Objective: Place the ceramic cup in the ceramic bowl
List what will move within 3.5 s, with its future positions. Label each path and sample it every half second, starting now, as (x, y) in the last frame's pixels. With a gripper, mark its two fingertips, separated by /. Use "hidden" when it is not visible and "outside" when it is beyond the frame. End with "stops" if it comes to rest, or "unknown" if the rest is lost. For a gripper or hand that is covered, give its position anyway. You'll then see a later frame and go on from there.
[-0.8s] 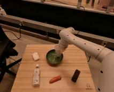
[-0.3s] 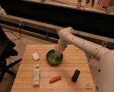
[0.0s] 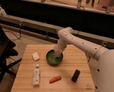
white ceramic cup: (58, 51) (57, 51) (57, 51) (57, 52) (57, 52) (57, 52) (57, 53) (57, 54)
robot gripper: (55, 51)/(61, 53) (54, 51)/(61, 53) (54, 51)/(61, 53) (54, 51)/(60, 53) (53, 52)/(60, 53) (53, 51)/(61, 54) (53, 50)/(62, 54) (53, 49)/(63, 55)

